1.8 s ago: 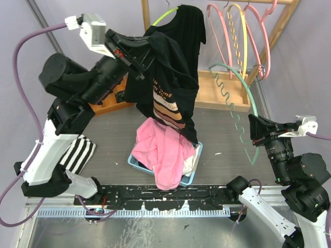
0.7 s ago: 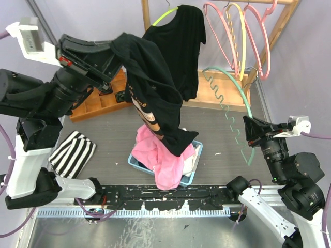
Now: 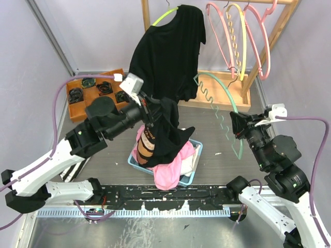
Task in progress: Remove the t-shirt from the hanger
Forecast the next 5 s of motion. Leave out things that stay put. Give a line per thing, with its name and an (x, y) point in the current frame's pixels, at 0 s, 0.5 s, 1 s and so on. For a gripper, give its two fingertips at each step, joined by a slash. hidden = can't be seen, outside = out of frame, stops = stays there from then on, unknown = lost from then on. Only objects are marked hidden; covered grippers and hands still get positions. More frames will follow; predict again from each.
black t-shirt with orange stripes: (162, 137) (165, 139) (168, 141) (170, 143) (168, 143) stops
mint green wavy hanger: (223, 106) (218, 99) (212, 91) (207, 82) (208, 71) (209, 63) (211, 55) (217, 45) (216, 38) (214, 34) (213, 34)
robot's left gripper: (169, 103)/(169, 103) (167, 136)/(167, 136) (167, 150)/(167, 150) (168, 151)/(169, 152) (155, 149)/(167, 158) (148, 146)/(161, 156) (141, 132)/(157, 142) (137, 126)/(154, 134) (131, 122)/(149, 130) (128, 121)/(146, 128) (123, 116)/(143, 122)
robot's right gripper: (231, 111)/(234, 111) (224, 106)/(227, 105) (217, 98)/(219, 98) (215, 84)/(218, 84) (215, 73)/(218, 73) (214, 66)/(217, 66) (216, 57)/(218, 57) (224, 46)/(226, 46) (219, 34)/(222, 33) (217, 33)/(219, 33) (214, 33)/(231, 34)

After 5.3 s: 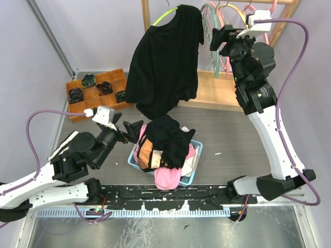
black t-shirt with white lettering: (165, 63) (165, 63) (165, 63) (165, 63) (167, 63) (170, 65) (170, 69) (171, 72) (172, 74) (174, 73) (176, 71)
lime green hanger: (172, 19) (172, 19) (172, 19) (172, 19) (171, 20) (170, 25) (172, 25) (174, 26) (177, 26) (179, 25) (182, 24)
robot's left gripper: (122, 113)/(143, 120) (119, 112)/(139, 118) (115, 118)/(134, 125) (109, 120)/(127, 127) (109, 121)/(127, 128) (114, 120)/(132, 127) (118, 120)/(136, 127) (119, 120)/(137, 127) (119, 119)/(137, 127) (122, 119)/(141, 126) (128, 118)/(147, 126)
robot's right gripper: (214, 29)/(233, 30) (168, 36)/(186, 35) (141, 39)/(158, 39) (134, 39)/(151, 42) (139, 44)/(156, 47) (157, 44)/(173, 47) (165, 36)/(181, 38) (167, 33)/(181, 34) (173, 35)/(179, 35) (176, 35)/(179, 35) (178, 32)/(182, 32)

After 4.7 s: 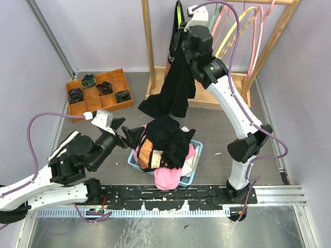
black t-shirt with white lettering: (174, 72) (178, 71) (183, 81) (184, 96) (184, 104) (184, 107) stops
lime green hanger: (180, 25) (184, 25) (189, 39) (191, 63) (189, 77) (189, 83) (190, 84) stops
robot's left gripper: (126, 119)/(144, 126) (130, 116)/(149, 125) (134, 101)/(155, 111) (146, 78)/(167, 86) (162, 66)/(181, 73) (168, 63)/(180, 67) (173, 58)/(173, 58) (187, 70)/(187, 70) (182, 73)/(193, 84) (178, 64)/(192, 79) (189, 64)/(198, 75)
robot's right gripper: (177, 35)/(180, 35) (180, 30)/(184, 30) (187, 49)/(191, 48) (196, 79)/(199, 77) (195, 94)/(198, 93) (196, 99)/(199, 97) stops

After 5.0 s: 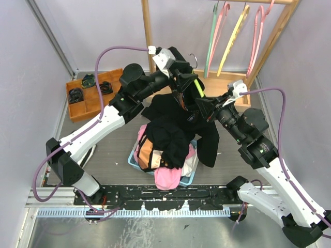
black t-shirt with white lettering: (185, 109) (185, 109) (184, 109) (185, 101) (185, 94) (184, 94) (182, 93) (180, 92) (179, 95) (179, 96) (177, 98)
lime green hanger: (192, 84) (191, 84) (190, 84) (185, 69) (181, 59) (181, 58) (180, 59) (179, 59) (179, 65) stops
robot's left gripper: (189, 64)/(198, 74) (195, 68)/(197, 72) (196, 69)/(196, 69) (187, 53)/(187, 53) (182, 40)/(182, 40) (182, 40)/(182, 40) (171, 35)/(171, 35) (171, 36)/(171, 36) (173, 45)/(173, 45) (172, 44)/(172, 44) (174, 39)/(174, 39)
robot's right gripper: (197, 99)/(199, 98) (196, 100)/(199, 98) (194, 100)/(201, 97) (199, 102)/(212, 96) (207, 110)/(220, 106) (212, 109)/(213, 109) (216, 119)/(217, 119) (214, 120)/(222, 119) (211, 111)/(220, 109) (214, 111)/(214, 111) (212, 121)/(212, 121)

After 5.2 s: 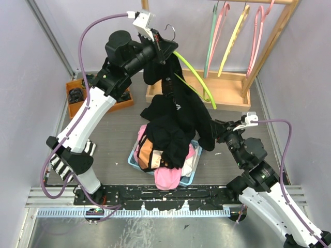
black t-shirt with white lettering: (176, 99) (168, 100) (170, 105) (171, 106) (172, 106) (172, 106) (172, 106) (173, 105) (175, 103) (177, 102) (178, 102)
lime green hanger: (181, 68) (181, 82) (186, 92) (192, 96) (195, 97) (197, 97) (198, 97) (199, 97) (201, 96) (203, 95) (204, 95)
robot's left gripper: (176, 43)/(176, 43) (176, 59)/(176, 59) (184, 70)/(184, 70) (193, 73)/(193, 73) (195, 75)/(195, 75) (197, 76)/(197, 76) (198, 77)/(198, 77) (198, 76)/(199, 77) (193, 72)/(201, 78) (182, 75)/(193, 84) (185, 78)/(197, 87)
robot's right gripper: (211, 120)/(215, 120) (224, 106)/(235, 106) (209, 97)/(221, 94) (196, 99)/(207, 94) (198, 100)/(207, 97) (201, 100)/(206, 98) (203, 100)/(205, 99) (204, 100)/(206, 99) (207, 101)/(209, 100) (209, 100)/(212, 99) (209, 100)/(212, 99)

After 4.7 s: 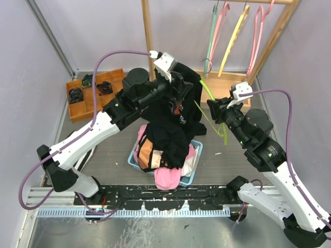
black t-shirt with white lettering: (177, 101) (178, 102) (179, 102) (179, 101) (178, 99) (175, 97) (174, 92) (172, 86) (168, 84) (164, 81) (160, 83)
lime green hanger: (203, 95) (204, 96) (204, 96) (205, 95) (208, 94) (220, 94) (229, 96) (224, 98) (218, 99) (215, 100) (214, 99)
robot's left gripper: (181, 75)/(193, 84) (186, 79)/(197, 87) (191, 76)/(191, 76) (187, 78)/(189, 80) (186, 76)/(186, 76) (172, 55)/(172, 55) (177, 55)/(177, 55) (160, 37)/(160, 37) (160, 36)/(160, 36) (151, 26)/(151, 26) (129, 7)/(129, 7)
robot's right gripper: (209, 100)/(212, 99) (210, 101)/(212, 100) (212, 101)/(215, 100) (213, 101)/(216, 100) (213, 101)/(216, 100) (232, 108)/(235, 107) (239, 110)/(242, 109) (231, 108)/(234, 108) (227, 109)/(229, 108) (223, 108)/(226, 107) (223, 107)/(226, 106)

